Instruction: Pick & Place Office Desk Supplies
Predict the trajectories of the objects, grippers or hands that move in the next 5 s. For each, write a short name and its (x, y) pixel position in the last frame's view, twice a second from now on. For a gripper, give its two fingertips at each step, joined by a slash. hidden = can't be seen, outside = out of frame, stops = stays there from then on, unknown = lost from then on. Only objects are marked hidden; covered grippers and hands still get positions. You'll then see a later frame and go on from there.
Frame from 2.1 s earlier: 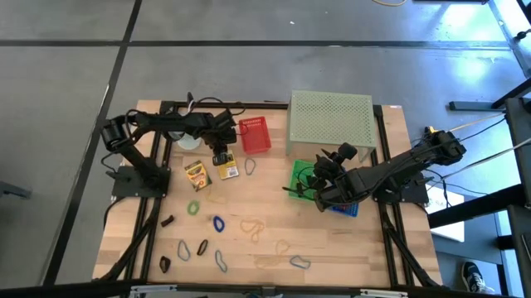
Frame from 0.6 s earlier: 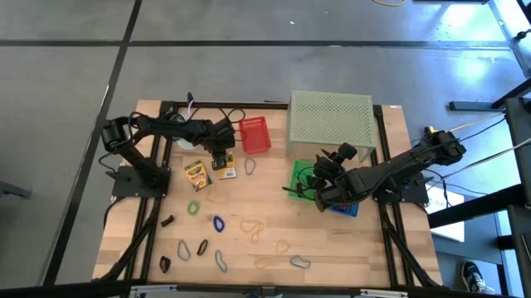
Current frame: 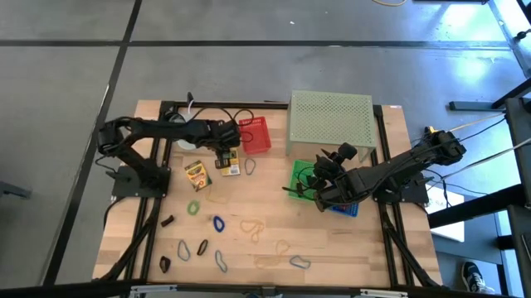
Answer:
yellow crayon box with barcode: (229, 162) (237, 156) (255, 157) (261, 149) (261, 139) (259, 141) stops
robot's left gripper: (228, 147)/(228, 147) (231, 143)/(231, 143) (248, 142)/(248, 142) (252, 142)/(252, 142) (251, 128)/(251, 128) (249, 130)/(249, 130) (249, 128)/(250, 131) (258, 136)/(259, 140) (212, 164)/(215, 170) (184, 173)/(188, 174) (191, 169)/(195, 170)

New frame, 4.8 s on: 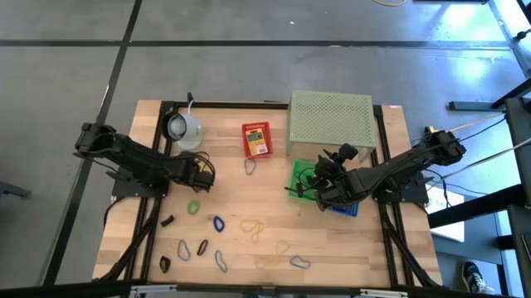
yellow crayon box with colorful picture: (197, 175) (216, 178) (231, 181) (231, 181) (231, 181) (231, 180) (236, 179) (237, 176) (237, 178) (236, 183) (236, 187)
robot's left gripper: (185, 173)/(190, 174) (218, 173)/(221, 176) (221, 164)/(225, 168) (235, 161)/(238, 168) (235, 164)/(237, 170) (236, 167)/(236, 168) (238, 163)/(238, 163) (240, 163)/(240, 163) (241, 167)/(241, 167) (239, 170)/(239, 170) (228, 173)/(228, 174)
robot's right gripper: (319, 155)/(324, 150) (319, 152)/(324, 147) (319, 152)/(323, 147) (319, 149)/(324, 144) (319, 148)/(324, 144) (319, 148)/(324, 144) (319, 148)/(324, 144) (319, 148)/(324, 144) (293, 154)/(298, 149) (255, 181)/(257, 175) (250, 192)/(252, 182)

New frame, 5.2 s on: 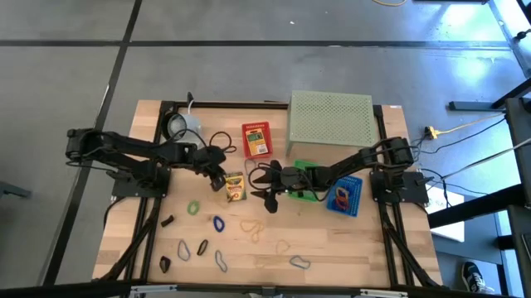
robot's left gripper: (224, 172)/(226, 174) (225, 173)/(229, 180) (231, 175)/(235, 181) (231, 174)/(235, 180) (234, 171)/(238, 177) (234, 172)/(238, 178) (233, 178)/(236, 184) (233, 188)/(235, 193) (238, 187)/(240, 193) (237, 165)/(241, 173) (243, 169)/(246, 176)
robot's right gripper: (250, 193)/(253, 182) (249, 197)/(250, 186) (249, 204)/(250, 193) (249, 218)/(246, 206) (250, 219)/(247, 208) (249, 219)/(246, 207) (245, 218)/(242, 207) (247, 214)/(245, 203) (250, 213)/(248, 201) stops

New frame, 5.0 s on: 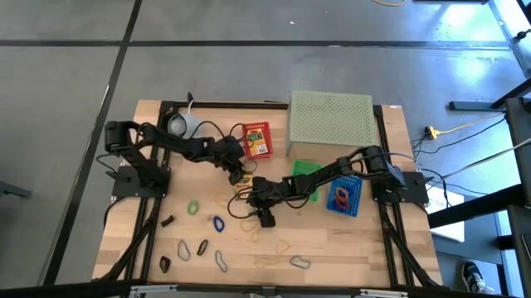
yellow crayon box with colorful picture: (244, 185) (243, 187) (242, 188) (242, 187) (247, 174) (251, 160) (254, 149) (256, 139) stops
robot's left gripper: (243, 169)/(246, 176) (242, 180)/(243, 184) (241, 181)/(241, 182) (240, 179)/(240, 179) (242, 172)/(242, 172) (251, 148)/(251, 148) (257, 144)/(257, 144) (259, 132)/(259, 132) (261, 133)/(261, 134) (259, 134)/(259, 134) (256, 130)/(259, 133)
robot's right gripper: (251, 212)/(249, 201) (251, 212)/(249, 201) (251, 212)/(249, 201) (254, 211)/(253, 200) (263, 199)/(264, 186) (286, 188)/(289, 175) (307, 175)/(312, 162) (308, 172)/(313, 159) stops

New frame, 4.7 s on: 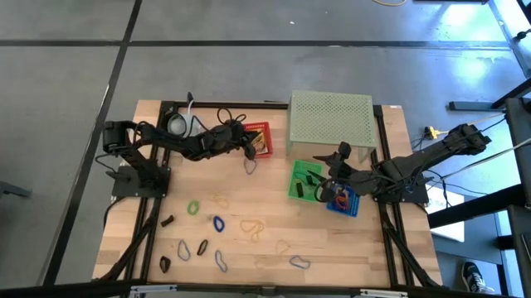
gray hair tie: (250, 166) (250, 166) (250, 166) (250, 166) (250, 166) (251, 167) (266, 176) (270, 186) (280, 200) (279, 199) (282, 195)
robot's left gripper: (258, 133)/(259, 133) (256, 130)/(259, 134) (258, 135)/(261, 142) (255, 164)/(258, 172) (252, 166)/(256, 173) (253, 175)/(253, 175) (271, 182)/(271, 182) (271, 192)/(271, 192) (279, 205)/(279, 205) (279, 204)/(279, 205) (282, 200)/(282, 200)
robot's right gripper: (308, 171)/(313, 158) (308, 171)/(313, 158) (308, 171)/(313, 158) (308, 171)/(313, 158) (308, 171)/(313, 158) (308, 171)/(313, 158) (308, 171)/(313, 158) (303, 184)/(305, 169) (287, 202)/(286, 187) (287, 206)/(286, 191) (285, 201)/(284, 185)

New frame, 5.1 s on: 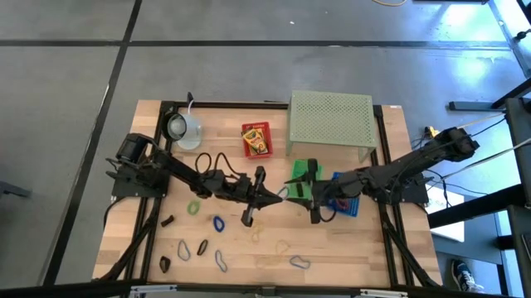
gray hair tie: (283, 194) (283, 193) (287, 184) (304, 177) hidden hidden hidden hidden hidden hidden hidden
green hair tie: (193, 208) (193, 208) (193, 208) (193, 208) (193, 208) (193, 208) hidden hidden hidden hidden (267, 203)
robot's left gripper: (283, 200)/(283, 200) (283, 200)/(283, 200) (283, 181)/(284, 186) (280, 178)/(283, 187) (275, 185)/(278, 194) (245, 195)/(249, 203) (206, 203)/(213, 209) (193, 212)/(201, 217) (196, 212)/(201, 217) (221, 204)/(221, 204) (264, 203)/(264, 203)
robot's right gripper: (285, 199)/(284, 183) (284, 186)/(284, 183) (286, 183)/(286, 183) (308, 177)/(308, 176) (306, 178)/(307, 176) (305, 179)/(307, 171) (305, 189)/(307, 178) (305, 189)/(307, 178) (303, 188)/(305, 177) (295, 185)/(297, 174) (281, 191)/(280, 180)

